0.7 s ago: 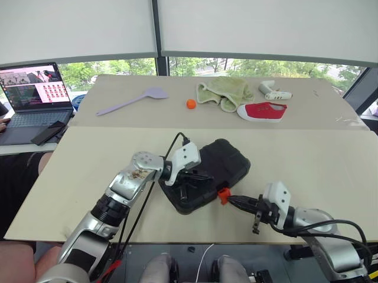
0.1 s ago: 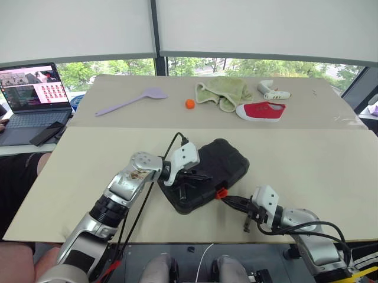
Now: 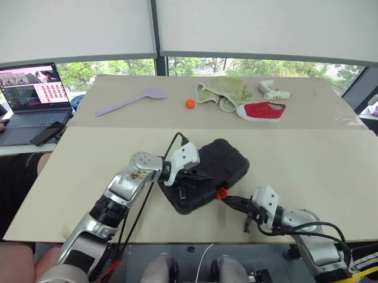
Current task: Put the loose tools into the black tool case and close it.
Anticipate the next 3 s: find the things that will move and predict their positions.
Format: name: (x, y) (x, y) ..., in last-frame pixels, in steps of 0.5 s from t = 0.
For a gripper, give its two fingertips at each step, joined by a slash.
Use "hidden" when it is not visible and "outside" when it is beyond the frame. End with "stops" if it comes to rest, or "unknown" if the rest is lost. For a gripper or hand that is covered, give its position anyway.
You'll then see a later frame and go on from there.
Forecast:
right gripper: (221, 199)/(223, 197) (223, 192)/(224, 190) (225, 185)/(226, 182) (225, 197)/(225, 194) (220, 200)/(221, 198) (219, 196)/(220, 194) (219, 193)/(220, 192)

